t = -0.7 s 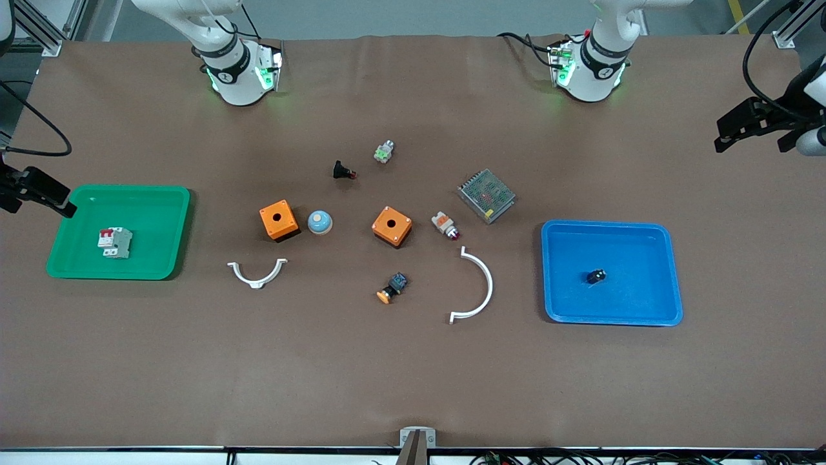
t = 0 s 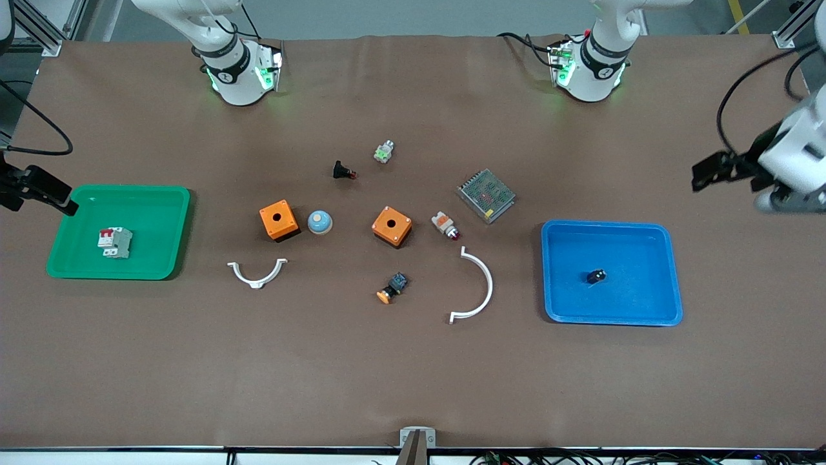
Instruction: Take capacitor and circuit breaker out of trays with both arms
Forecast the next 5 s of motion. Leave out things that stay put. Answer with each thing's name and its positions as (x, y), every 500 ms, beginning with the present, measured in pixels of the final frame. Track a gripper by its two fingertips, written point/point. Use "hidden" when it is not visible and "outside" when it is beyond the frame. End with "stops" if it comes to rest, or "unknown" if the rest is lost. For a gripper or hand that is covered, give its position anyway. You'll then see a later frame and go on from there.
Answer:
white and red circuit breaker: (115, 242) (115, 242) (115, 242) (115, 242) (115, 242) (114, 241) (122, 242) (166, 247) (250, 253) (320, 260) (324, 262)
small black capacitor: (595, 276) (595, 276) (595, 276) (595, 276) (595, 276) (595, 278) (572, 280) (533, 276) hidden hidden (461, 276)
robot's left gripper: (695, 189)/(749, 189) (629, 264)/(672, 266) (590, 271)/(624, 274) (583, 271)/(611, 273) (581, 274)/(605, 275) (587, 275)/(599, 275) (585, 288)/(598, 289) (495, 280)/(509, 281) (453, 274)/(466, 275) (453, 285)/(482, 286) (529, 300)/(572, 291)
robot's right gripper: (23, 206)/(74, 211) (19, 211)/(64, 215) (39, 239)/(77, 239) (78, 240)/(112, 237) (91, 242)/(122, 238) (104, 240)/(118, 238) (98, 237)/(113, 235) (169, 244)/(185, 244) (274, 242)/(289, 244) (317, 254)/(331, 256) (313, 253)/(334, 256)

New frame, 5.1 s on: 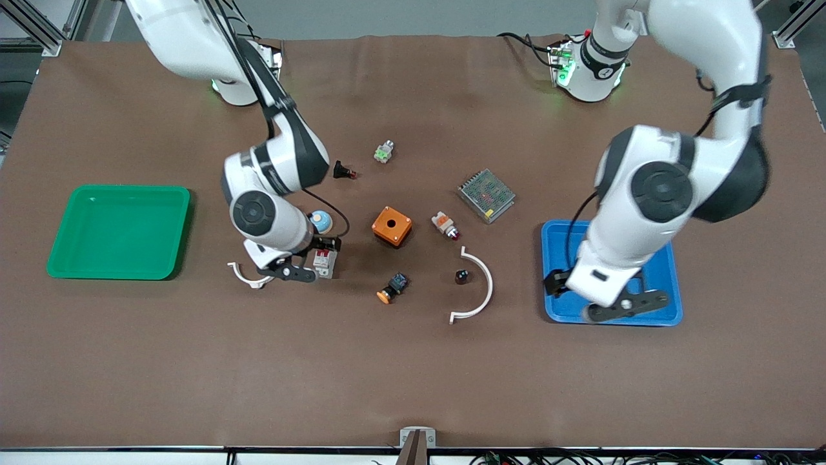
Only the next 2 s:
robot's left gripper: (555, 294)/(600, 285) (648, 244)/(700, 236) (696, 189)/(752, 184) (676, 156)/(730, 154) (673, 155)/(727, 153)
robot's right gripper: (304, 242)/(332, 247) (185, 169)/(227, 177) (79, 167)/(122, 173) (41, 172)/(88, 177) (23, 181)/(72, 188)

